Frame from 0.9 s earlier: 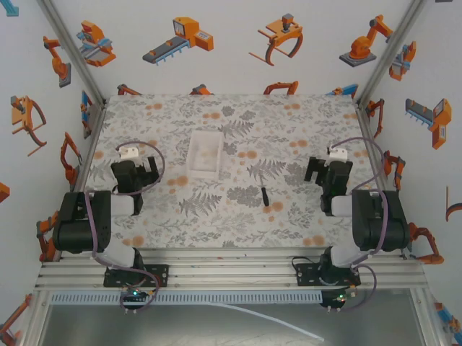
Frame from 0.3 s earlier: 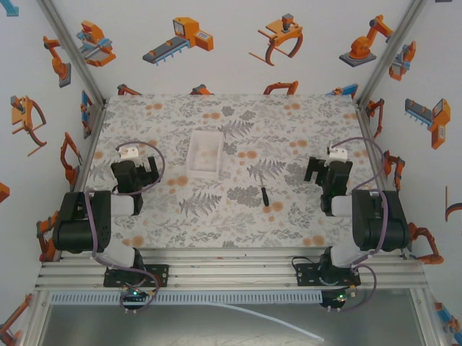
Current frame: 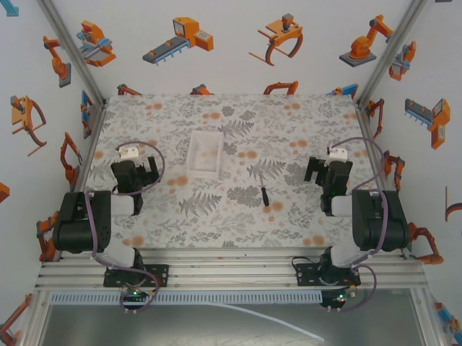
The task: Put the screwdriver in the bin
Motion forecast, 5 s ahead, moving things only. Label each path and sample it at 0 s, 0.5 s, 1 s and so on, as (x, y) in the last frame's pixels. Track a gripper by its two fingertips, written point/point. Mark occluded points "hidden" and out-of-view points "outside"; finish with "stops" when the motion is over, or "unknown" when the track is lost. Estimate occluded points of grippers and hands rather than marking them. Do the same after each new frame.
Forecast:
black-handled screwdriver: (264, 193) (264, 193) (264, 193) (264, 193) (264, 193) (264, 193) (264, 193) (264, 193) (258, 182) (251, 169) (231, 153)
left gripper: (115, 164)/(151, 157) (115, 164)/(151, 157) (109, 144)/(147, 138) (113, 149)/(151, 148) (115, 156)/(154, 159) (117, 157)/(156, 161) stops
right gripper: (313, 157)/(349, 162) (313, 157)/(349, 162) (316, 155)/(354, 161) (291, 177)/(323, 181) (269, 196)/(296, 199) (258, 197)/(281, 197) (256, 199)/(277, 197) (260, 199)/(270, 198) (256, 189)/(263, 188) (248, 176)/(256, 175) (228, 161)/(236, 160)

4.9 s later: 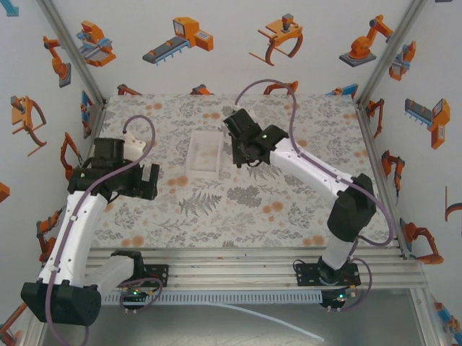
black-handled screwdriver: (238, 154) (206, 152) (202, 156) (202, 159) stops
left gripper: (117, 161)/(155, 164) (117, 156)/(156, 157) (116, 152)/(155, 154) (117, 151)/(156, 153) (117, 150)/(156, 152) (118, 150)/(157, 151) (117, 149)/(156, 150) (117, 147)/(155, 148) (116, 146)/(153, 145) (111, 158)/(147, 152) (111, 163)/(147, 155)
right gripper: (235, 161)/(242, 161) (204, 160)/(211, 159) (200, 163)/(207, 161) (200, 165)/(207, 164) (201, 165)/(209, 164) (200, 165)/(212, 163) (196, 159)/(217, 156) (209, 147)/(236, 144) (245, 140)/(276, 135) (293, 147)/(328, 150) (310, 159)/(343, 163)

